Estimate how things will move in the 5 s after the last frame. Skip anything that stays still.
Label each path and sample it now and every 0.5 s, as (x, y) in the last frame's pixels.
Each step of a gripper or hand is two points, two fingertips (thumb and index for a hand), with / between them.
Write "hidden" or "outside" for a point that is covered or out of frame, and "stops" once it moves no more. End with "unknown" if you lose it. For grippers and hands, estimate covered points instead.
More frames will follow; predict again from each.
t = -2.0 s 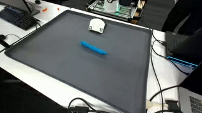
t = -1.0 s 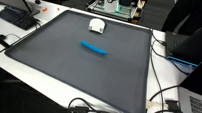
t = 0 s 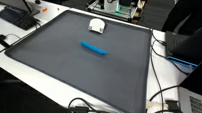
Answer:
white dough cutter: (97, 25) (97, 25) (97, 25) (97, 25) (97, 25) (96, 25) (96, 25) (96, 25) (95, 24) (98, 13) (105, 11)
gripper: (102, 3)/(102, 9) (105, 13)/(103, 19) (103, 18)/(101, 24) (100, 19)/(97, 25) (99, 20)/(96, 26) (99, 21)/(96, 27) (98, 25)/(97, 27) (96, 26)/(96, 26) (95, 25)/(95, 25) (99, 14)/(99, 15) (105, 12)/(105, 12)

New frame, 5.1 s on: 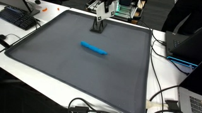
white dough cutter: (105, 11) (109, 17) (110, 19) (110, 19) (111, 25) (108, 34) (103, 43) (101, 47) (100, 50) (100, 52) (100, 52)
operator's hand: outside outside outside outside outside outside outside (185, 0)/(187, 2) (183, 1)/(185, 4) (181, 2)/(183, 6) (182, 2)/(184, 5)
gripper: (106, 12)/(106, 12) (110, 16)/(111, 16) (110, 18)/(111, 18) (110, 18)/(111, 18) (112, 23)/(113, 23) (107, 36)/(107, 36) (103, 42)/(104, 42) (102, 45)/(103, 45) (101, 48)/(102, 48) (100, 50)/(101, 50) (100, 50)/(101, 50)

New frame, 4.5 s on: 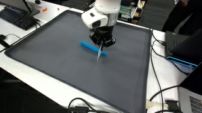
white dough cutter: (100, 52) (100, 52) (101, 52) (102, 51) (104, 51) (103, 49) (98, 47) (96, 47) (96, 48) stops
operator's hand: (181, 3)/(183, 6) (182, 2)/(184, 5) (182, 1)/(184, 4) (183, 1)/(185, 3) outside outside outside (179, 1)/(181, 3) (178, 2)/(179, 5) (177, 3)/(179, 6) (179, 3)/(181, 6)
gripper: (100, 50)/(101, 50) (101, 50)/(101, 50) (101, 50)/(102, 51) (102, 49)/(103, 49) (106, 49)/(106, 49) (104, 47)/(105, 47) (98, 44)/(99, 44) (97, 44)/(97, 44) (97, 45)/(98, 46) stops

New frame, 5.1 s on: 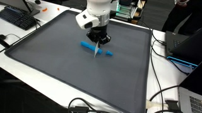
white dough cutter: (97, 49) (97, 49) (98, 49) (99, 49) (99, 47) (95, 43) (91, 41) (90, 42) (91, 45) (91, 47) (91, 47)
operator's hand: (180, 3)/(182, 6) (180, 2)/(183, 5) outside outside outside outside (174, 0)/(176, 2) (173, 1)/(175, 3) (173, 2)/(174, 6) (174, 4)/(175, 8) (175, 4)/(177, 7)
gripper: (98, 47)/(99, 47) (99, 47)/(100, 47) (100, 47)/(100, 47) (101, 47)/(102, 47) (100, 45)/(101, 45) (97, 40)/(97, 41) (92, 39)/(92, 39) (92, 40)/(92, 40) (92, 43)/(93, 43) (92, 44)/(93, 44) (93, 45)/(94, 45)

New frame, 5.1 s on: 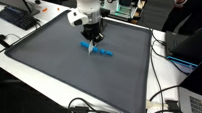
white dough cutter: (92, 47) (92, 47) (93, 47) (94, 47) (91, 45) (88, 43) (85, 42) (84, 44) (84, 45) stops
operator's hand: (176, 3)/(177, 7) (176, 2)/(178, 6) (176, 2)/(177, 5) (174, 1)/(176, 3) outside outside (167, 1)/(169, 4) (168, 3)/(170, 6) (169, 4)/(171, 7) (170, 4)/(171, 8) (170, 3)/(172, 6)
gripper: (93, 45)/(94, 45) (94, 45)/(94, 45) (95, 45)/(95, 45) (96, 45)/(96, 45) (94, 44)/(95, 44) (89, 41)/(90, 41) (85, 40)/(86, 40) (85, 42)/(86, 43) (86, 43)/(87, 43) (87, 44)/(88, 44) (88, 44)/(89, 44)

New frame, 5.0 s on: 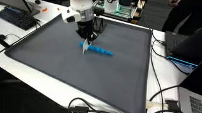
white dough cutter: (86, 46) (87, 40) (88, 33) (89, 27) (95, 22) (98, 21) (98, 22) (97, 23) (96, 23) stops
gripper: (88, 44)/(89, 44) (89, 43)/(89, 43) (89, 38)/(89, 38) (90, 26)/(91, 26) (96, 22)/(97, 23) (99, 22)/(99, 22) (99, 23)/(99, 24) (98, 24)/(98, 24) (97, 24)/(97, 24) stops

